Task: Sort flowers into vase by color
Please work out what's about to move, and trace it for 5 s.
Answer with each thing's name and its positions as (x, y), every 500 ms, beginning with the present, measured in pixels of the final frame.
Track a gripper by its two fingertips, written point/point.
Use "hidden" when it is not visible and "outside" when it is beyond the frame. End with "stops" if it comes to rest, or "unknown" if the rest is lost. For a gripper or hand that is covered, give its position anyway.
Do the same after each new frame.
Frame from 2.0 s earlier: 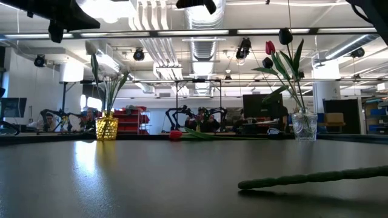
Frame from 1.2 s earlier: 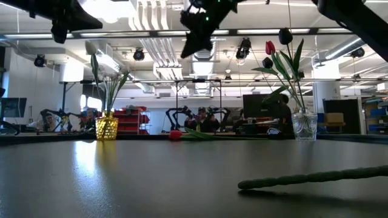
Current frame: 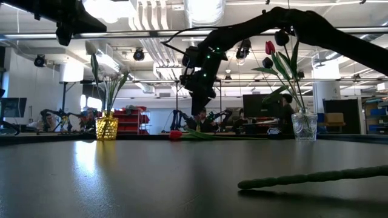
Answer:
red tulip with green stem: (203, 136) (203, 136) (203, 136) (203, 136) (203, 136) (203, 135) (203, 135) (198, 111) (194, 64) (207, 28) (229, 0)
robot's right gripper: (194, 112)/(196, 112) (195, 103)/(198, 104) (188, 87)/(191, 88) (188, 107)/(191, 108) (194, 124)/(197, 124) (196, 134)/(198, 134) (197, 137)/(197, 137) (191, 112)/(191, 112) (182, 53)/(182, 53) (190, 15)/(190, 15) outside

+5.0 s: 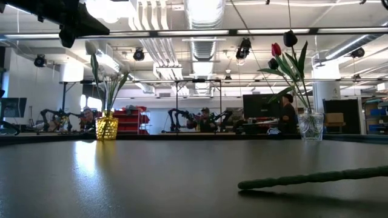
red tulip with green stem: (227, 0) (255, 7) (268, 5) hidden (296, 7) (296, 11) (298, 29) (299, 48) (298, 59) (296, 68) (296, 75)
robot's right gripper: outside outside outside outside outside outside (294, 19)/(294, 19) (294, 35)/(294, 35) (293, 46)/(293, 46) (290, 54)/(291, 54) (293, 65)/(293, 65)

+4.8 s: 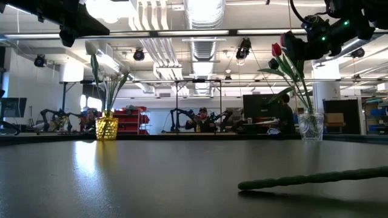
red tulip with broad leaves: (289, 79) (293, 80) (297, 81) stops
black tulip with green stem: (298, 71) (301, 72) (303, 73) (302, 66) (301, 60) (302, 58) (304, 62) (313, 52) (345, 92) (377, 133) (377, 133)
clear glass vase: (311, 127) (315, 127) (319, 127) stops
robot's left gripper: (110, 34)/(110, 34) (110, 34)/(110, 34) (110, 34)/(110, 34) (110, 35)/(110, 35) (109, 36)/(109, 36) (109, 36)/(109, 36) (110, 36)/(110, 36) (114, 40)/(114, 40) (121, 46)/(121, 46) (121, 45)/(121, 45) (122, 49)/(122, 49)
robot's right gripper: (291, 60)/(292, 60) (295, 69)/(296, 69) (294, 64)/(299, 63) (292, 55)/(299, 54) (291, 49)/(299, 48) (294, 50)/(301, 50) (296, 66)/(305, 66) (301, 41)/(309, 42) (306, 41)/(308, 41) (309, 48)/(313, 50) (336, 76)/(347, 78)

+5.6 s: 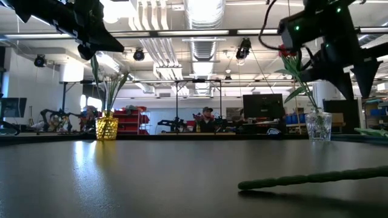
robot's right gripper: (355, 100)/(367, 97) (370, 119)/(383, 114) (362, 121)/(371, 117) (371, 116)/(371, 116) outside (338, 119)/(338, 118) (358, 127)/(371, 123) (373, 133)/outside (372, 140)/outside (369, 132)/outside (383, 136)/outside

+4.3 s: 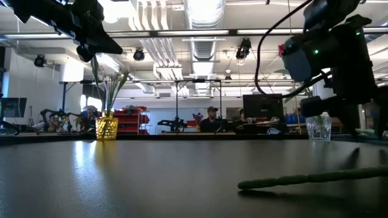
red tulip with green stem: (301, 76) (301, 76) (301, 76) (300, 76) (286, 75) (267, 80) stops
red tulip with broad leaves: (298, 81) (298, 81) (298, 81) (297, 81) (283, 76) (263, 82) stops
black tulip with green stem: (377, 135) (377, 134) (360, 128) (320, 116) (227, 32) (206, 4) (223, 2) (215, 8) (215, 8) (216, 7) (221, 5)
clear glass vase: (319, 127) (319, 127) (319, 127) (316, 127) (273, 127) (281, 127) stops
robot's left gripper: (121, 52)/(121, 52) (121, 52)/(121, 52) (121, 52)/(121, 52) (123, 49)/(123, 49) (145, 28)/(145, 28) (166, 8)/(164, 3) outside outside outside outside outside
robot's right gripper: (363, 139)/(383, 137) (378, 133)/outside (384, 147)/outside (317, 107)/(318, 107) (232, 33)/(232, 33) (214, 7)/(214, 7) outside outside outside outside outside/(213, 3)

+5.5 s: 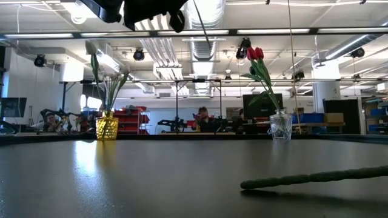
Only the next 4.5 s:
black tulip with green stem: (198, 12) (195, 12) (195, 12) (208, 8) (252, 15) (268, 31) (277, 45) (276, 54) (277, 64) (277, 76)
robot's left gripper: outside outside outside outside (185, 10)/outside (173, 6)/outside (170, 6)/outside stops
robot's right gripper: outside outside outside outside outside (268, 20)/(268, 21) (273, 38)/(273, 38) (271, 45)/(272, 45) (272, 55)/(272, 55) (274, 66)/(274, 66)

